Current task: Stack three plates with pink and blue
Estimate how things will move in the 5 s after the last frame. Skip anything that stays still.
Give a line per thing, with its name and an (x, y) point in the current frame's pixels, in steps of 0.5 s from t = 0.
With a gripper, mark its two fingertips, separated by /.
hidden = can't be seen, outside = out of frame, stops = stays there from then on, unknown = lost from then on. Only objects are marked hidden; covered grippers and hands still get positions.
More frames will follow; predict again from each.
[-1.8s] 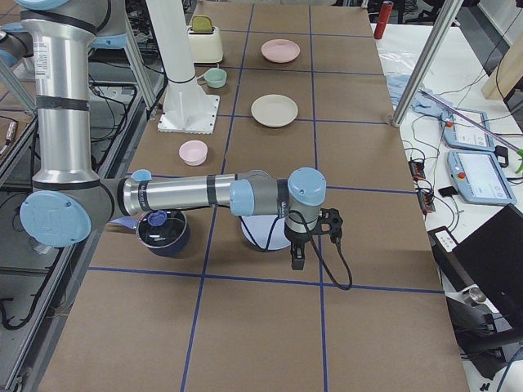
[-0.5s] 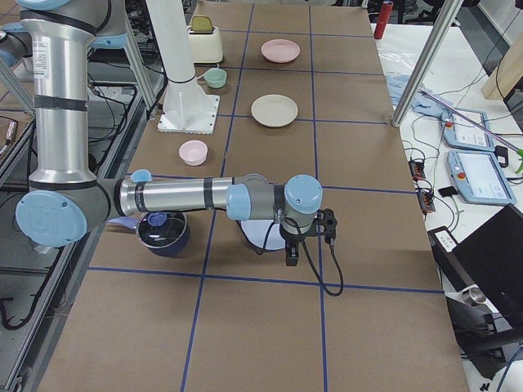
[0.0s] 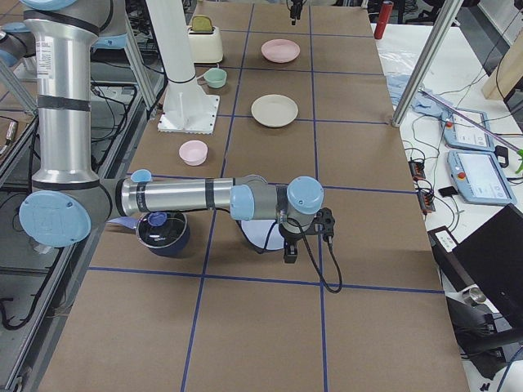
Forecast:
pink plate: (280, 51) (280, 51) (280, 51) (283, 51) (285, 52) (284, 58) (277, 74) (271, 91) (268, 104) (273, 108) (274, 109)
robot's left gripper: (291, 27)/(287, 31) (285, 36)/(280, 39) (283, 39)/(279, 42) (282, 41)/(280, 43) (282, 44)/(282, 44) (288, 45)/(288, 45) (271, 70)/(271, 70) (261, 89)/(261, 90) (266, 93)/(266, 93) (271, 92)/(271, 93) (282, 80)/(284, 84)
robot's right gripper: (285, 228)/(287, 255) (284, 227)/(287, 253) (283, 228)/(285, 254) (283, 227)/(285, 253) (282, 223)/(285, 249) (286, 216)/(290, 241) (290, 206)/(294, 230) (290, 205)/(294, 229) (290, 205)/(294, 229) (287, 210)/(291, 234) (279, 224)/(283, 247)

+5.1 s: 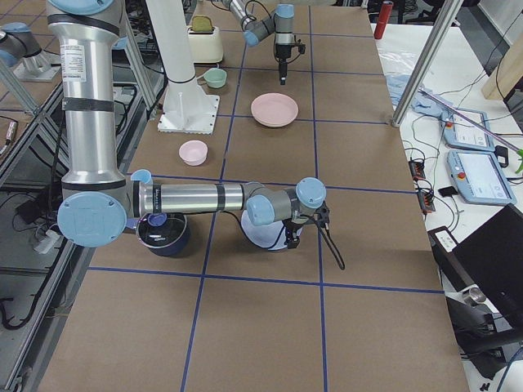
blue plate: (270, 223) (270, 223) (270, 220) (278, 186) (286, 151) (282, 116) (274, 97) (273, 98) (274, 104) stops
robot's left gripper: (283, 80)/(285, 83) (284, 79)/(286, 82) (285, 78)/(286, 82) (285, 78)/(286, 81) (288, 73)/(290, 76) (298, 64)/(299, 68) (300, 62)/(302, 66) (300, 62)/(302, 66) (300, 63)/(301, 67) (300, 61)/(300, 66) (303, 39)/(301, 44)
robot's right gripper: (277, 226)/(281, 250) (273, 238)/(276, 261) (278, 241)/(279, 250) (282, 223)/(282, 224) (287, 179)/(287, 180) (277, 128)/(277, 129) (263, 115)/(263, 116) (265, 115)/(264, 116) (267, 114)/(265, 120) (283, 127)/(275, 143) (300, 172)/(296, 192)

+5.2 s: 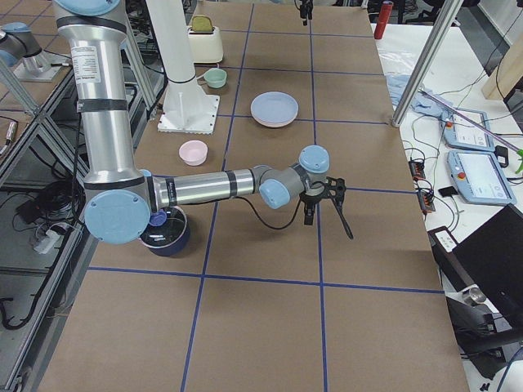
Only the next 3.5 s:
robot's left gripper: (307, 24)/(303, 29) (313, 1)/(307, 8) outside/(309, 4) stops
robot's right gripper: (309, 197)/(307, 219) (317, 233)/(320, 259) (313, 238)/(317, 265) (313, 237)/(316, 265) (312, 231)/(315, 258) stops

